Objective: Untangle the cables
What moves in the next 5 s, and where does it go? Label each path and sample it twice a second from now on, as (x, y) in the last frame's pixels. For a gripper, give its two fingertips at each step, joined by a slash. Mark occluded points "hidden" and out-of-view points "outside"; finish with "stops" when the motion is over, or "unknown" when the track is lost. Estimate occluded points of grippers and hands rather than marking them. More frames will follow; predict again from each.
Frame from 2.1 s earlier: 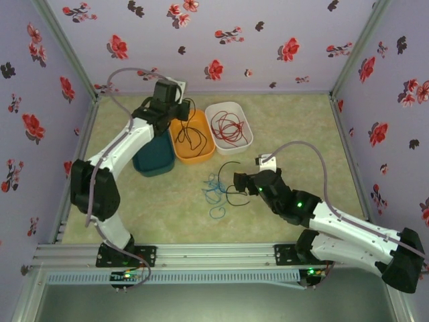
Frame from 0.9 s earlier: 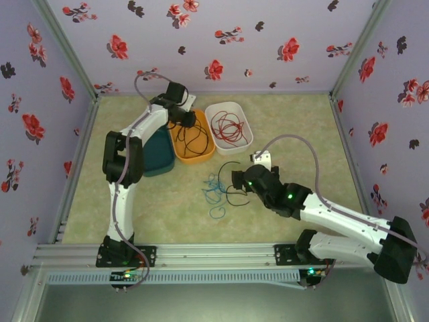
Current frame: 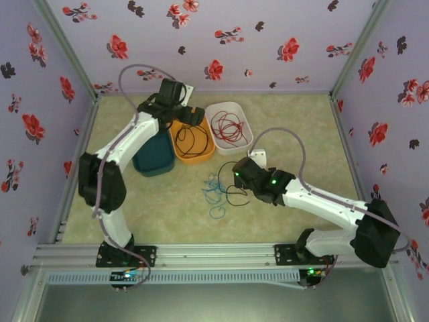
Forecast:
black cable: (233, 187) (233, 187) (233, 187) (232, 186) (231, 180) (229, 172) (225, 162) (214, 146) (201, 134) (198, 136) (194, 136)
robot's left gripper: (176, 107)/(198, 114) (168, 129)/(193, 135) (168, 146)/(192, 153) (168, 150)/(191, 156) (169, 156)/(192, 161) (179, 158)/(201, 165) (193, 156)/(214, 166) (183, 150)/(205, 159) (172, 152)/(196, 159) (164, 154)/(188, 159) (162, 157)/(187, 161)
robot's right gripper: (242, 173)/(265, 172) (242, 183)/(259, 186) (238, 190)/(252, 196) (240, 190)/(246, 194) (249, 181)/(249, 181) (251, 170)/(252, 170) (246, 151)/(247, 151) (238, 131)/(239, 131) (224, 118)/(224, 118) (222, 123)/(222, 123) (211, 128)/(212, 128)

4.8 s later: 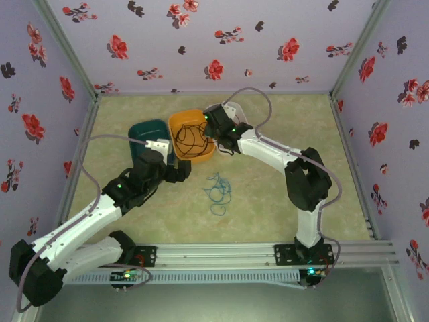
blue cable: (221, 189) (221, 189) (221, 189) (221, 189) (221, 189) (221, 189) (221, 189) (221, 189) (221, 192) (222, 196) (222, 201)
robot's left gripper: (162, 157)/(187, 161) (163, 158)/(187, 161) (163, 158)/(187, 161) (163, 158)/(187, 161) (163, 159)/(187, 162) (163, 159)/(187, 162) (186, 175)/(206, 179) (195, 187)/(209, 191) (199, 189)/(208, 191) (205, 190)/(206, 190) (202, 187)/(202, 187)
robot's right gripper: (215, 127)/(216, 127) (205, 131)/(205, 131) (201, 135)/(201, 135) (206, 139)/(206, 139) (203, 138)/(212, 138) (212, 129)/(224, 130) (235, 158)/(256, 160) (244, 167)/(268, 171) (244, 168)/(268, 172) (222, 174)/(246, 173) (213, 187)/(233, 184)

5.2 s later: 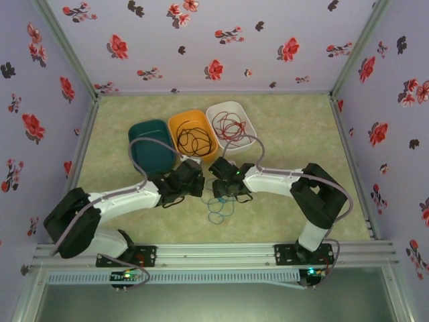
blue cable: (215, 200) (209, 194) (189, 191) (181, 186) (181, 184) (180, 177) (182, 167) (185, 156) (162, 153) (147, 150) (135, 148)
blue cable: (223, 203) (235, 192) (205, 192) (191, 192) (191, 191) (192, 191) (219, 183) (251, 173) (262, 173) (270, 174) (275, 176)
robot's left gripper: (200, 182)/(200, 182) (170, 174)/(171, 174) (152, 168)/(152, 168) (162, 158)/(162, 158) (165, 155)/(165, 155) (163, 153)/(163, 153) (139, 143)/(139, 143) (132, 138)/(132, 138) (91, 131)/(91, 131) (58, 124)/(58, 124) (31, 120)/(31, 120)
robot's right gripper: (219, 191)/(235, 189) (253, 189)/(266, 191) (272, 187)/(284, 190) (248, 180)/(262, 181) (207, 193)/(220, 188) (201, 193)/(207, 191) (244, 180)/(245, 180) (281, 184)/(281, 184) (300, 187)/(300, 188) (307, 188)/(307, 189) (313, 190)/(314, 190)

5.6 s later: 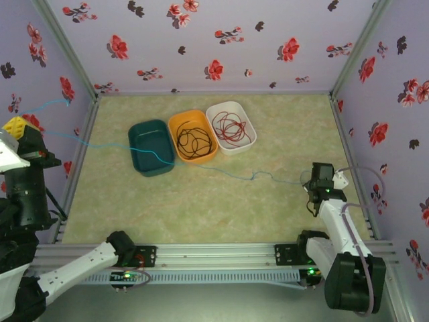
blue cable: (122, 146) (133, 146) (169, 154) (181, 164) (180, 164) (180, 164) (180, 164) (178, 162) (174, 160) (167, 159) (142, 159)
blue cable: (282, 178) (283, 177) (273, 177) (257, 186) (249, 188) (246, 189) (246, 190) (246, 191) (247, 193) (250, 194) (262, 192)
robot's left gripper: (20, 117)/(20, 117) (32, 112)/(32, 112) (122, 113)/(122, 113) (138, 117)/(138, 117) (138, 118)/(138, 118) (137, 118)/(137, 118) (136, 117)/(136, 117) (134, 117)/(134, 117) (134, 117)/(134, 117) (121, 117)/(121, 117) (92, 115)/(92, 115)
robot's right gripper: (319, 190)/(320, 190) (318, 187)/(319, 187) (305, 174)/(309, 178) (290, 172)/(299, 177) (243, 177)/(253, 180) (221, 180)/(230, 183) (224, 180)/(236, 183) (222, 188)/(232, 191) (223, 189)/(225, 190) (244, 190)/(245, 190) (271, 191)/(272, 192)

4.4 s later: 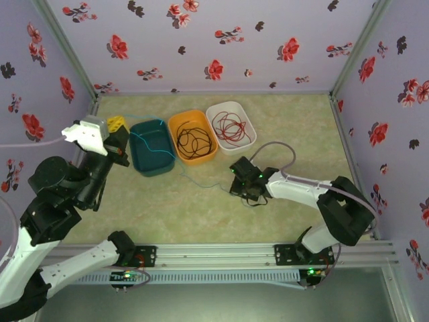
blue cable: (172, 158) (147, 159) (122, 160) (143, 117) (126, 109) (121, 109) (129, 119) (145, 137) (151, 146) (151, 149) (151, 150)
blue cable: (247, 195) (260, 193) (272, 191) (273, 191) (272, 191) (270, 189) (268, 188) (266, 181) (268, 172) (268, 161) (269, 155)
robot's left gripper: (123, 117)/(123, 117) (99, 115)/(99, 115) (84, 112)/(84, 112) (110, 75)/(110, 75) (91, 46)/(91, 46) (81, 49)/(81, 49) (94, 57)/(94, 57) (119, 99)/(119, 99) (131, 133)/(131, 133) (135, 143)/(138, 143) (131, 138)/(148, 136)
robot's right gripper: (238, 190)/(239, 191) (268, 191)/(269, 191) (272, 186)/(272, 187) (269, 185)/(269, 185) (266, 182)/(266, 182) (263, 183)/(263, 183) (261, 183)/(261, 183) (258, 170)/(258, 170) (266, 154)/(266, 154) (270, 140)/(271, 140) (274, 129)/(275, 129)

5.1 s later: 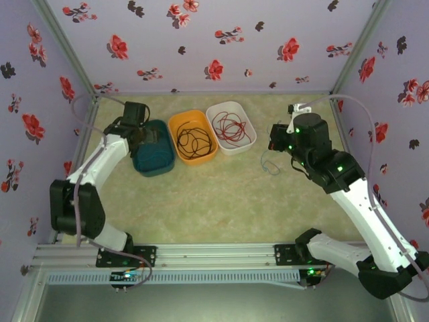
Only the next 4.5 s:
blue cable: (269, 154) (264, 148) (255, 140) (257, 136) (255, 134) (249, 131) (230, 129) (192, 128) (166, 133) (148, 138)
robot's left gripper: (133, 135)/(152, 133) (174, 148)/(195, 155) (213, 161)/(231, 175) (233, 160)/(251, 173) (249, 152)/(267, 163) (240, 153)/(240, 153) (200, 141)/(200, 141) (131, 140)/(131, 140) (114, 134)/(114, 133) (118, 130)/(118, 129)
robot's right gripper: (275, 127)/(275, 127) (272, 116)/(272, 116) (264, 106)/(265, 106) (265, 97)/(265, 97) (265, 94)/(265, 94) (265, 96)/(265, 96) (279, 106)/(280, 106) (248, 109)/(248, 109) (180, 124)/(180, 124) (158, 135)/(159, 135)

